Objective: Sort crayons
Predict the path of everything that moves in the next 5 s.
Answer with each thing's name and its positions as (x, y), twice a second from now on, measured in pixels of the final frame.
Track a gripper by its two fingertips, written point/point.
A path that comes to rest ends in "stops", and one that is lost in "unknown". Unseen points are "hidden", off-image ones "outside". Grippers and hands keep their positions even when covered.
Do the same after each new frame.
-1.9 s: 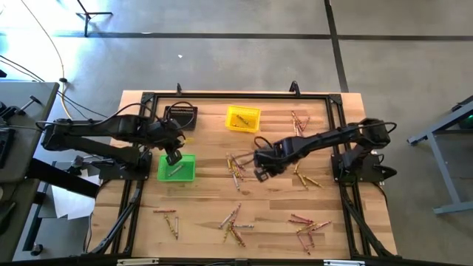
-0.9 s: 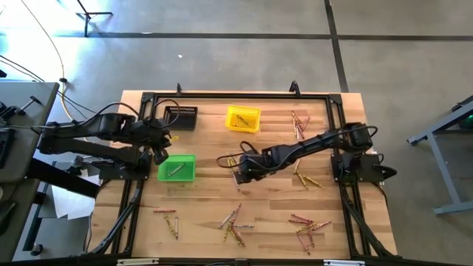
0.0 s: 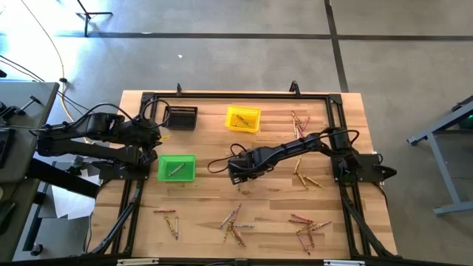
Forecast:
robot's left gripper: (160, 139)/(161, 142) (158, 138)/(159, 141) (157, 138)/(158, 141) (155, 137)/(156, 140) (153, 134)/(154, 137) (156, 125)/(158, 128) (179, 123)/(180, 125) (193, 126)/(195, 130) (198, 128)/(201, 132) (203, 129)/(206, 133) (205, 131)/(205, 131)
robot's right gripper: (244, 177)/(251, 174) (243, 177)/(250, 174) (245, 177)/(250, 176) (246, 178)/(246, 178) (233, 171)/(233, 171) (217, 145)/(218, 145) (217, 143)/(218, 143) (212, 143)/(212, 143) stops

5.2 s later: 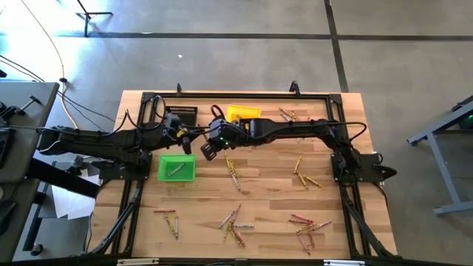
pink crayon: (206, 134) (188, 124) (188, 122) stops
robot's left gripper: (203, 129)/(203, 129) (184, 112)/(184, 112) (176, 109)/(176, 109) (178, 110)/(181, 111) (193, 115)/(194, 116) (193, 122)/(193, 123) stops
robot's right gripper: (208, 141)/(211, 139) (220, 140)/(225, 137) (227, 137)/(232, 134) (231, 138)/(236, 135) (256, 133)/(261, 129) (290, 124)/(295, 120) (304, 130)/(310, 131) (307, 119)/(312, 121) (306, 121)/(311, 123) (306, 124)/(311, 126) (310, 127)/(310, 127)

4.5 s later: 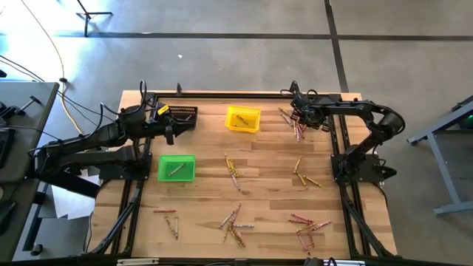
pink crayon: (305, 125) (301, 121) (297, 118) (279, 117) (251, 117) (233, 116) (222, 115) stops
robot's left gripper: (194, 123)/(194, 124) (193, 123)/(194, 124) (193, 123)/(193, 124) (203, 119)/(203, 120) (214, 126)/(213, 129) (219, 123)/(219, 126) (220, 120)/(219, 123) (225, 118)/(225, 122) (225, 119)/(225, 122) stops
robot's right gripper: (306, 124)/(311, 126) (310, 127)/(310, 127) (305, 112)/(305, 112) (276, 102)/(276, 102) (251, 115)/(251, 115) (228, 112)/(228, 112) (223, 115)/(223, 114) stops

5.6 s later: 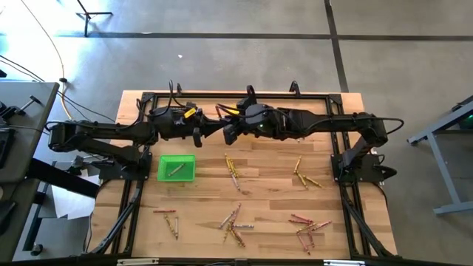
pink crayon: (220, 117) hidden (185, 119) (185, 119) (185, 119) hidden hidden hidden hidden hidden hidden
robot's left gripper: (225, 123)/(225, 123) (192, 114)/(192, 114) (178, 112)/(178, 112) (179, 118)/(182, 119) (197, 125)/(198, 126) (202, 136)/(202, 137) stops
robot's right gripper: (222, 119)/(225, 117) (232, 121)/(236, 118) (232, 118)/(237, 115) (233, 119)/(238, 116) (252, 134)/(257, 130) (277, 144)/(282, 142) (288, 163)/(293, 162) (292, 163)/(297, 164) (297, 163)/(302, 164) (299, 164)/(300, 165) (283, 145)/(283, 145)

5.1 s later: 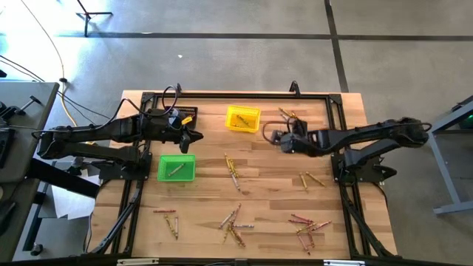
yellow crayon: hidden hidden (251, 114) (247, 116) (244, 119) (241, 121) stops
grayish white crayon: (287, 120) hidden (287, 120) (287, 120) (287, 120) (287, 120) (287, 120) (287, 120) (283, 115) (271, 103) (255, 99)
robot's left gripper: (202, 135)/(203, 136) (202, 132)/(203, 133) (201, 129)/(202, 130) (197, 117)/(198, 118) (197, 116)/(198, 117) (194, 121)/(196, 122) (194, 121)/(196, 122) (194, 120)/(196, 121) (194, 120)/(196, 121) (198, 113)/(199, 114) (225, 101)/(225, 102)
robot's right gripper: (278, 135)/(278, 136) (263, 108)/(263, 108) (252, 113)/(252, 113) (250, 114)/(251, 113) (248, 116)/(251, 115) (279, 116)/(282, 116) (287, 119)/(290, 118) (287, 123)/(290, 122) (284, 127)/(285, 127) (273, 110)/(273, 110) (252, 100)/(252, 100)

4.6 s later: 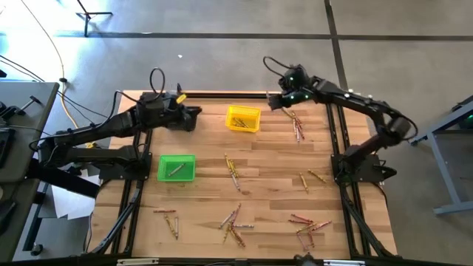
grayish white crayon: (269, 100) (251, 98) (246, 108) (244, 115) (243, 117) (243, 119) (221, 121) hidden (181, 168) (182, 170) (183, 173)
robot's left gripper: (201, 107)/(202, 109) (228, 101)/(228, 103) (234, 107)/(234, 111) (244, 108)/(244, 113) (245, 111)/(246, 116) (246, 114)/(246, 114) (230, 112)/(230, 112) (174, 151)/(174, 151) (173, 163)/(175, 164) (180, 173)/(182, 175) (166, 217)/(166, 218)
robot's right gripper: (268, 105)/(269, 105) (251, 102)/(251, 102) (247, 111)/(247, 111) (244, 117)/(244, 117) (243, 120)/(243, 120) (242, 122)/(243, 121) (247, 123)/(250, 121) (258, 128)/(261, 126) (259, 127)/(262, 124) (258, 129)/(262, 127) (258, 137)/(261, 134)

